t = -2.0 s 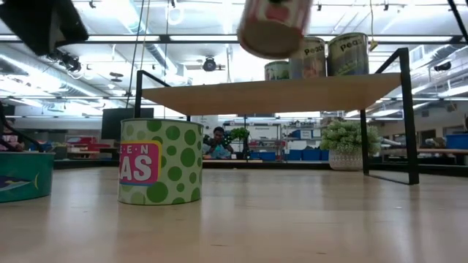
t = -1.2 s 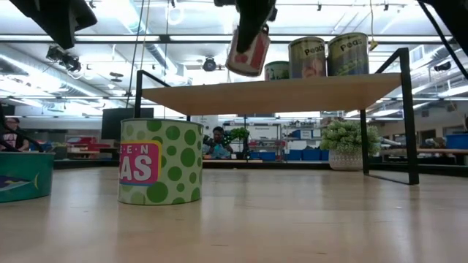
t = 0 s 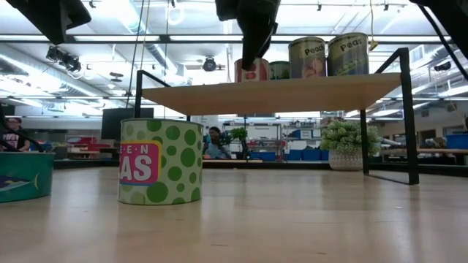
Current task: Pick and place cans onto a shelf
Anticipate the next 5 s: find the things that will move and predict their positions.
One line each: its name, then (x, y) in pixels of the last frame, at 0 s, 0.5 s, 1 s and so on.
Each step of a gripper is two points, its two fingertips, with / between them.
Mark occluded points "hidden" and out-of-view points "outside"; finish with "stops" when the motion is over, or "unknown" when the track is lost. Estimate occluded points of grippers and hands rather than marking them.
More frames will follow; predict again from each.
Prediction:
red and white tomato can: (252, 77) (254, 79) (254, 80) (261, 80) (267, 80) (277, 79) stops
robot's left gripper: (58, 43)/(19, 6) (60, 40)/(21, 1) (61, 39)/(20, 0) (61, 39)/(21, 0) (61, 39)/(21, 1) (61, 40)/(21, 1) (58, 39)/outside (30, 35)/outside outside outside outside
robot's right gripper: (244, 70)/(247, 75) (247, 67)/(249, 68) (240, 49)/(246, 51) (226, 58)/(236, 60) (241, 77)/(245, 75) (249, 76)/(250, 74) (219, 45)/(226, 52) outside/(223, 17) outside outside/(172, 26) outside/(167, 31)

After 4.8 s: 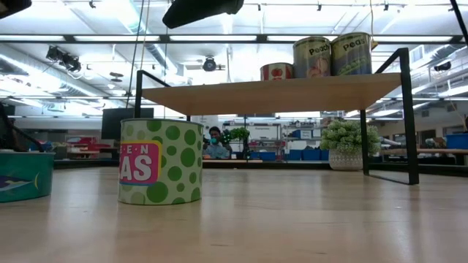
green polka-dot peas can: (161, 161) (161, 161) (161, 161) (161, 161) (161, 161) (159, 161) (132, 93) (140, 23) (178, 22) (214, 52) (239, 77)
robot's left gripper: outside outside outside outside outside outside outside outside (1, 57)/outside (27, 55)/outside (30, 55)/outside
robot's right gripper: outside/(169, 25) (166, 22)/(179, 65) (156, 75)/(162, 94) (153, 99)/(160, 107) (138, 143)/(149, 137) (151, 161)/(155, 152) (127, 103)/(137, 112) outside/(141, 25) outside/(181, 15) (209, 47)/(220, 56) (233, 81)/(242, 85)

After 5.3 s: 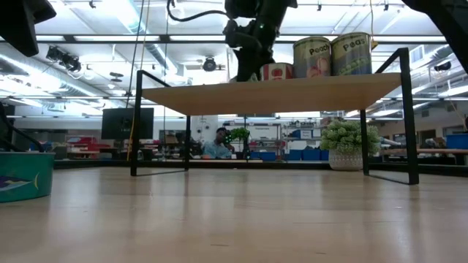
teal tuna can: (16, 177) (16, 177) (16, 177) (16, 177) (16, 177) (17, 177) (20, 177) (21, 143) (99, 67) (190, 25) (223, 51)
robot's left gripper: (30, 55)/outside (30, 56)/outside (19, 39)/outside outside outside (10, 169)/outside (34, 192)/outside (31, 184)/outside (96, 68)/(67, 12) (199, 45)/(210, 15) (224, 66)/(236, 53)
robot's right gripper: (237, 87)/(246, 91) (241, 88)/(251, 92) (236, 72)/(246, 76) (232, 28)/(243, 37) outside/(239, 4) outside outside outside outside outside outside

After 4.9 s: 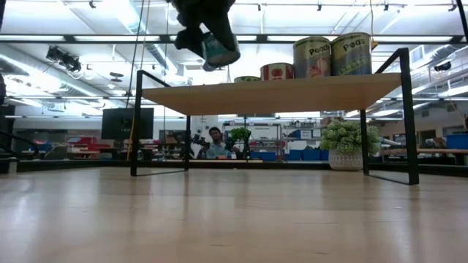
teal tuna can: (221, 48) (231, 64) (241, 80) (244, 82) stops
robot's left gripper: (217, 64)/(230, 49) (236, 84)/(244, 77) (241, 93)/(249, 88) (238, 94)/(247, 88) (231, 81)/(238, 74) (227, 82)/(233, 82) (215, 38)/(220, 26) (176, 7)/outside outside outside (110, 11)/outside
robot's right gripper: outside outside outside outside outside outside outside outside outside outside/(347, 2) outside/(355, 23)

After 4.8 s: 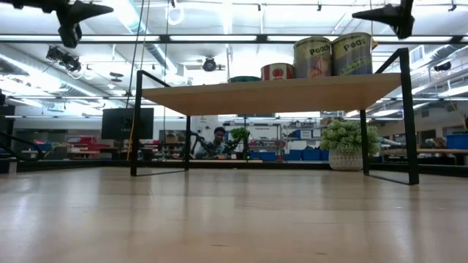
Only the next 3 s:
robot's left gripper: (114, 8)/outside (114, 28)/(112, 13) (124, 52)/(122, 43) (123, 66)/(121, 63) stops
robot's right gripper: outside/(352, 15) outside/(359, 31) (369, 13)/(361, 54) (364, 35)/(361, 60) (367, 20)/(362, 49) stops

